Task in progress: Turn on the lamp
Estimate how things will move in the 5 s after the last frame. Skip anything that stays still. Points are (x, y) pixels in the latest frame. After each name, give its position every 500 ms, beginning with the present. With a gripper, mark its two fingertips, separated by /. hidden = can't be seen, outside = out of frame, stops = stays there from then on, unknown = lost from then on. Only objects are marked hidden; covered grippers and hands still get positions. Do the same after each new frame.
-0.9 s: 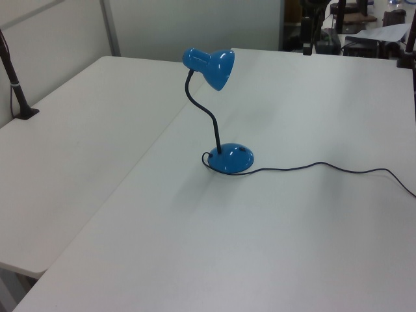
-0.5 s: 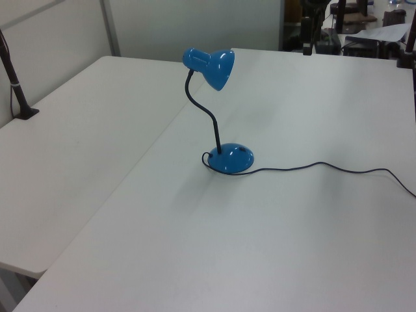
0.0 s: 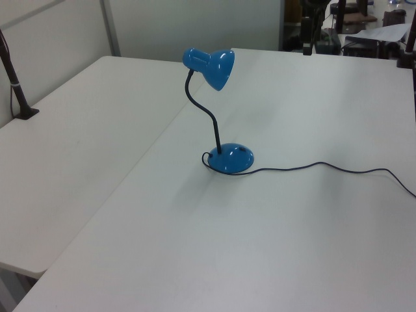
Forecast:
gripper: (315, 42)/(307, 55) (315, 42)/(307, 55) (313, 50)/(309, 56) (311, 53)/(311, 53) (311, 55)/(311, 55) (304, 73)/(304, 74) (279, 105)/(279, 106) (256, 133)/(256, 133) (244, 141)/(244, 141) (238, 144)/(238, 144) (238, 145)/(238, 145)

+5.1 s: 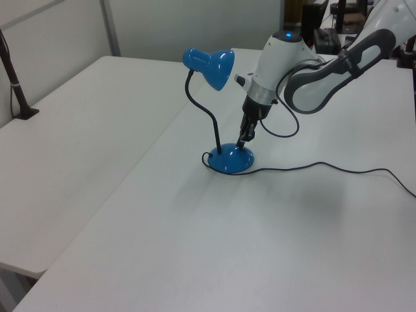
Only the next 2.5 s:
gripper: (239, 145)/(239, 145) (239, 147)/(239, 147) (239, 147)/(239, 148) (264, 141)/(264, 141) (293, 104)/(293, 104) (304, 59)/(299, 67)

